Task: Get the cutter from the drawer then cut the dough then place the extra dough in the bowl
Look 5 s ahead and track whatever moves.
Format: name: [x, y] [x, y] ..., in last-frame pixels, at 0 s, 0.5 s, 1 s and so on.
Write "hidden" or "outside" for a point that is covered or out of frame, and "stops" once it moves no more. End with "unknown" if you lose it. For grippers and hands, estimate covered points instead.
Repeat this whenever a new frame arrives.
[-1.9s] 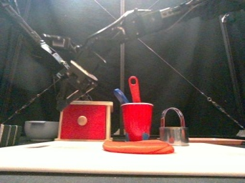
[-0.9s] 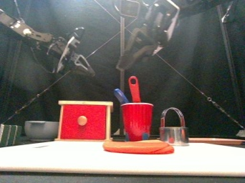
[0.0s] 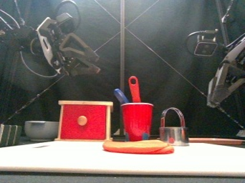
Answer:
round metal cutter with handle: [174, 130] [174, 130] [174, 130] [174, 130] [174, 130] [168, 122] [155, 104] [143, 102] [139, 108] [136, 113] [134, 117]
robot's left gripper: [89, 59] [103, 76] [105, 79] [104, 80] [103, 81] [103, 82] [101, 85] [99, 86] stops
robot's right gripper: [216, 94] [199, 102] [186, 107] [184, 112] [185, 111] [182, 107] [169, 87] [160, 82] [154, 87] [151, 92] [149, 94]

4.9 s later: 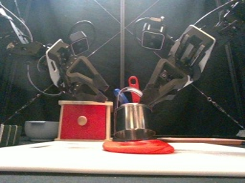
round metal cutter with handle: [134, 117] [134, 117] [135, 119] [136, 121] stops
robot's left gripper: [97, 88] [97, 88] [96, 89] [96, 89] [95, 90] [93, 78] [92, 57] [96, 63] [97, 69] [101, 84] [106, 89]
robot's right gripper: [150, 94] [149, 94] [149, 94] [148, 95] [150, 91] [164, 68] [173, 43] [181, 59] [175, 68] [164, 79] [159, 90]

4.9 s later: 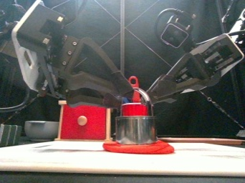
robot's left gripper: [106, 89] [107, 94] [106, 96] [106, 96] [106, 98] [106, 99] [106, 100] [105, 104] [105, 108] [106, 112] [106, 117]
robot's right gripper: [159, 89] [157, 93] [156, 98] [156, 98] [157, 99] [158, 102] [158, 103] [158, 105] [157, 109] [158, 113] [159, 116]

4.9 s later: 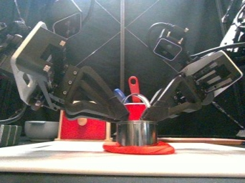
robot's left gripper: [106, 117] [103, 124] [101, 129] [99, 132] [98, 136] [99, 131] [99, 117] [100, 99] [97, 107] [98, 120] [98, 124]
robot's right gripper: [159, 115] [159, 116] [158, 117] [158, 118] [158, 119] [155, 116] [155, 115] [153, 112] [150, 109] [148, 107] [148, 108]

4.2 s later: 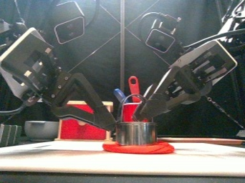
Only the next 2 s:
round metal cutter with handle: [136, 126] [136, 125] [136, 124] [136, 122] [136, 119]
flat orange dough: [138, 147] [138, 147] [138, 146] [138, 144] [138, 141]
robot's left gripper: [98, 115] [97, 121] [97, 126] [95, 133] [96, 134]
robot's right gripper: [148, 107] [148, 107] [148, 107] [148, 107] [147, 102]

